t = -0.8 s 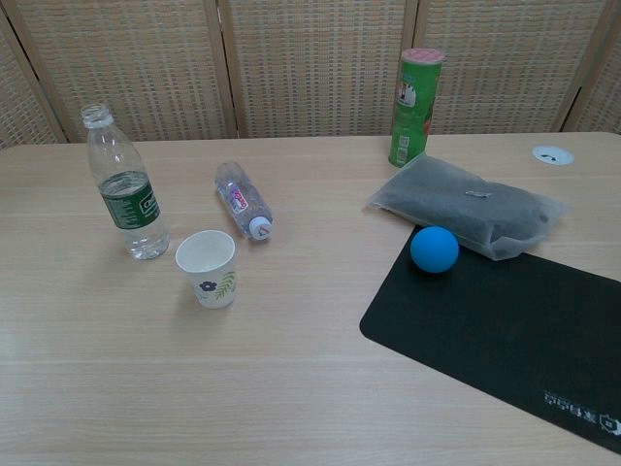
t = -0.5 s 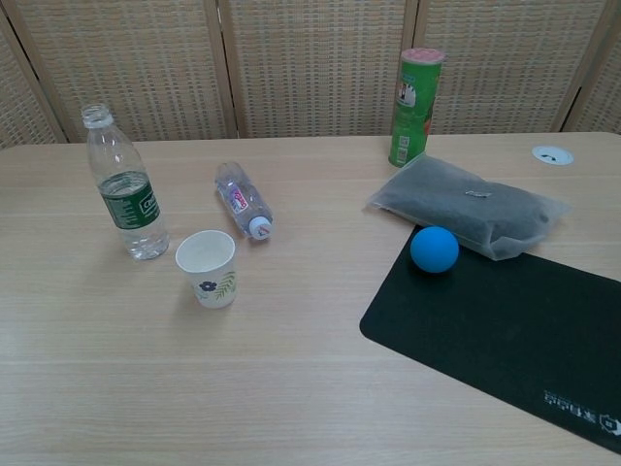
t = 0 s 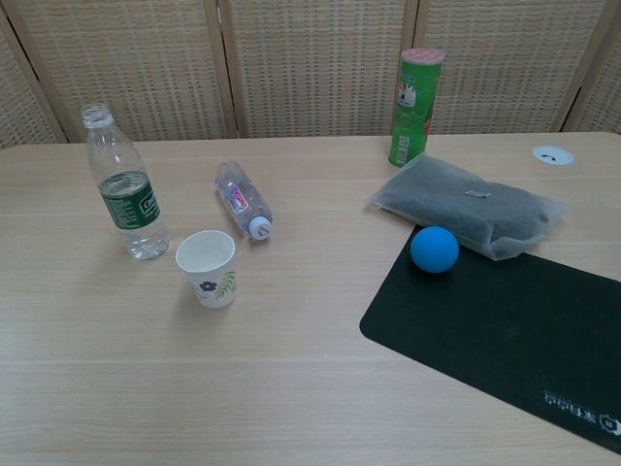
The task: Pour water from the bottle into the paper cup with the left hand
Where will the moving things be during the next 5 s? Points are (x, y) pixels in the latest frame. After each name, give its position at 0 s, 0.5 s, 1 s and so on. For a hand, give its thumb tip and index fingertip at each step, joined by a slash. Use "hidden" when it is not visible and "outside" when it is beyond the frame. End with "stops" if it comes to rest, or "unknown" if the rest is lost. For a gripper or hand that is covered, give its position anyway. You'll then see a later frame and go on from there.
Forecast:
clear water bottle with green label: (125, 187) (125, 187) (125, 187) (129, 187) (132, 186) (111, 165) (62, 182) (72, 203) (97, 215) (115, 222) (111, 213)
left five-fingered robot hand: outside (18, 203)/(35, 114) (109, 210)/(114, 139) (155, 204)/(148, 149) (164, 200)/(165, 168) (142, 179)/(145, 162) (87, 207)/(97, 190) (90, 233)/(105, 213) (110, 245)/(126, 224) (123, 250)/(141, 228) (115, 239)/(138, 218)

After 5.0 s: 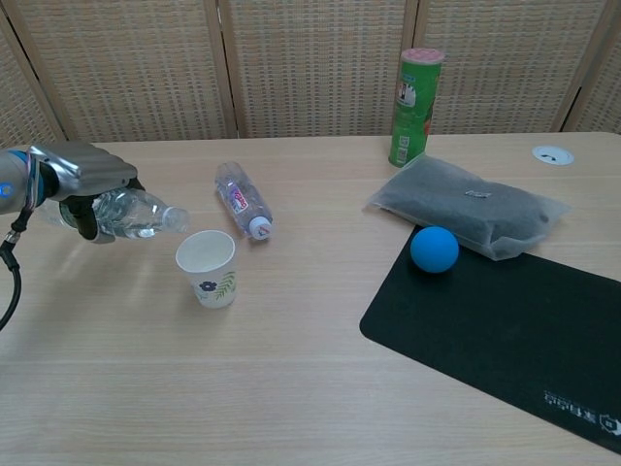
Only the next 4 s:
clear water bottle with green label: (111, 213) (112, 211) (116, 210) (119, 187) (122, 156) (133, 156) (145, 176) (153, 190) (153, 190)
left five-fingered robot hand: (115, 239)/(138, 218) (112, 235)/(138, 217) (121, 238)/(143, 216) (139, 215)/(150, 195) (153, 174)/(157, 157) (167, 164)/(166, 150) (180, 182)/(176, 162) (189, 197)/(179, 166) (186, 200)/(160, 156)

